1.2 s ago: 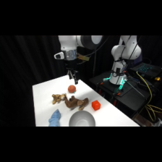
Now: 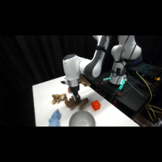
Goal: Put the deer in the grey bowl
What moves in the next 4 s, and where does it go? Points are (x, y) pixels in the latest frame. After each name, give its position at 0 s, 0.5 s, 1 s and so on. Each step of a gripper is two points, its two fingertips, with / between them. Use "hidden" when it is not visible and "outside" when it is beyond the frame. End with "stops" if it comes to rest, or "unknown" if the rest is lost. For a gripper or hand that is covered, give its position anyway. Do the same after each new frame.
brown plush deer: (76, 103) (76, 103) (76, 104) (75, 102) (75, 98) (77, 99) (82, 110) (85, 117) (85, 118)
robot gripper: (78, 104)/(74, 97) (78, 107)/(73, 100) (76, 108)/(73, 103) (75, 105)/(74, 103) (75, 99)/(74, 97) (78, 99)/(76, 97) (83, 110)/(82, 108) (87, 119)/(85, 116) (87, 120)/(85, 118)

